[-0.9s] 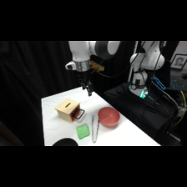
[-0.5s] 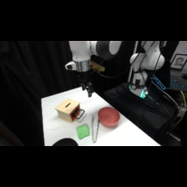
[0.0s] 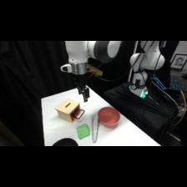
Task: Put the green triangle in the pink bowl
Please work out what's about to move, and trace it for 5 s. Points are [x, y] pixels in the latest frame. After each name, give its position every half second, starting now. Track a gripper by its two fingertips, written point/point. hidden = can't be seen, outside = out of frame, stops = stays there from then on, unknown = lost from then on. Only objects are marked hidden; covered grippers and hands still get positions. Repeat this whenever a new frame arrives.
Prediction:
green sponge-like block: [83, 131] [83, 131] [83, 131] [83, 131] [83, 131] [83, 131] [82, 131] [82, 131] [82, 128] [83, 121] [90, 115]
black robot gripper: [80, 94]/[86, 101] [78, 104]/[82, 113] [79, 114]/[82, 122] [80, 120]/[82, 129] [80, 124]/[83, 132] [81, 126]/[82, 133] [81, 127]/[82, 133] [81, 128]/[82, 133] [80, 126]/[81, 131] [81, 119]/[82, 123] [89, 114]/[90, 118]

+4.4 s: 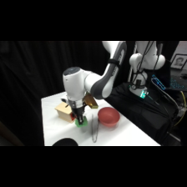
green sponge-like block: [81, 122] [88, 116] [96, 111] [102, 107] [106, 108] [105, 109] [105, 112] [106, 114] [108, 116] [109, 117] [111, 117]
black robot gripper: [80, 120]/[81, 124] [87, 115]/[88, 119] [94, 109]/[96, 114] [101, 105]/[103, 108] [104, 106]/[106, 109] [104, 108]/[105, 111] [104, 110]/[106, 113] [104, 111]/[108, 116] [104, 110]/[110, 117] [105, 110]/[112, 118] [106, 107]/[114, 115]

